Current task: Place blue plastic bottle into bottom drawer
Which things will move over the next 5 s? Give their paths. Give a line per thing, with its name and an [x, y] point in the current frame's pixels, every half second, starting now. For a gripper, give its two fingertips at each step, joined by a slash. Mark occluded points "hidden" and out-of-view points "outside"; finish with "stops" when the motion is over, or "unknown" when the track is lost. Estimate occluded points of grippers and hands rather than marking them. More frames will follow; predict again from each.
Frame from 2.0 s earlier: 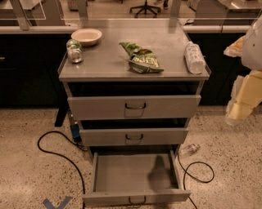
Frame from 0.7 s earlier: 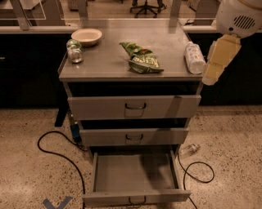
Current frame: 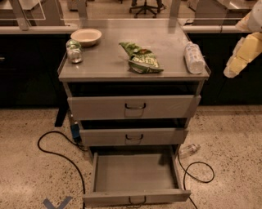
blue-labeled plastic bottle: [194, 58] [194, 58] [194, 58] [194, 58] [194, 58] [194, 58] [194, 58] [194, 58] [194, 58] [192, 57] [183, 57]
robot gripper: [228, 75]/[237, 27] [223, 73]/[231, 34] [221, 72]/[230, 36] [212, 72]/[216, 39] [196, 67]/[201, 41] [190, 66]/[198, 40] [180, 67]/[192, 45] [180, 66]/[192, 44] [179, 60]/[191, 42] [175, 62]/[187, 44] [166, 69]/[178, 48]

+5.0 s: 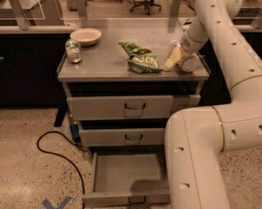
blue-labeled plastic bottle: [183, 57] [173, 57] [172, 58] [172, 58] [172, 58] [172, 58] [173, 58] [189, 36] [204, 24] [201, 18] [204, 18]
robot gripper: [166, 69]/[178, 48] [168, 69]/[179, 48] [167, 70]/[178, 49] [167, 72]/[177, 51] [167, 71]/[176, 53] [168, 70]/[174, 56] [170, 69]/[174, 57] [186, 47]/[190, 35] [199, 36]/[202, 22] [196, 31]/[200, 17] [198, 32]/[202, 17]

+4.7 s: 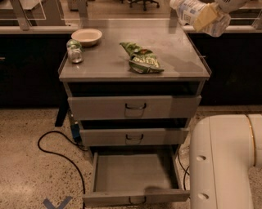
blue-labeled plastic bottle: [201, 16] [206, 20] [212, 24] [215, 27] [212, 46] [206, 66] [202, 75] [199, 88] [193, 109] [186, 124] [181, 141]
robot gripper: [196, 29]/[199, 15] [199, 34]/[203, 18] [203, 38]/[207, 22] [204, 41]/[209, 24] [203, 58]/[207, 42] [197, 78]/[201, 62] [193, 87]/[197, 72] [191, 100]/[194, 85] [186, 120]/[190, 106] [180, 135]/[184, 121] [176, 151]/[180, 138]

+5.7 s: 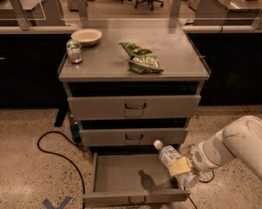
blue-labeled plastic bottle: [177, 165] [172, 160] [167, 156] [166, 160] [164, 171] [164, 170] [159, 168] [154, 166] [154, 167] [154, 168] [152, 170]
robot gripper: [171, 173]/[176, 162] [166, 168]/[172, 158] [161, 164]/[169, 154] [161, 168]/[168, 158] [160, 178]/[166, 169] [158, 177]/[165, 168] [153, 173]/[161, 165] [149, 171]/[157, 163] [148, 172]/[156, 164] [147, 173]/[156, 165] [146, 175]/[155, 169]

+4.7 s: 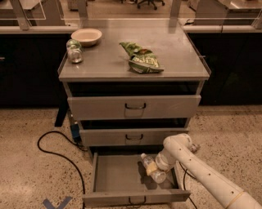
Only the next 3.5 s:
blue-labeled plastic bottle: [154, 169] [151, 171] [151, 174] [150, 172] [148, 170] [146, 168] [146, 168] [148, 169]
robot gripper: [147, 173]/[156, 166] [145, 176]/[154, 171] [145, 179]/[155, 175] [144, 177]/[154, 173] [142, 175]/[151, 171] [140, 173]/[149, 169] [140, 173]/[149, 169] [141, 173]/[153, 169]

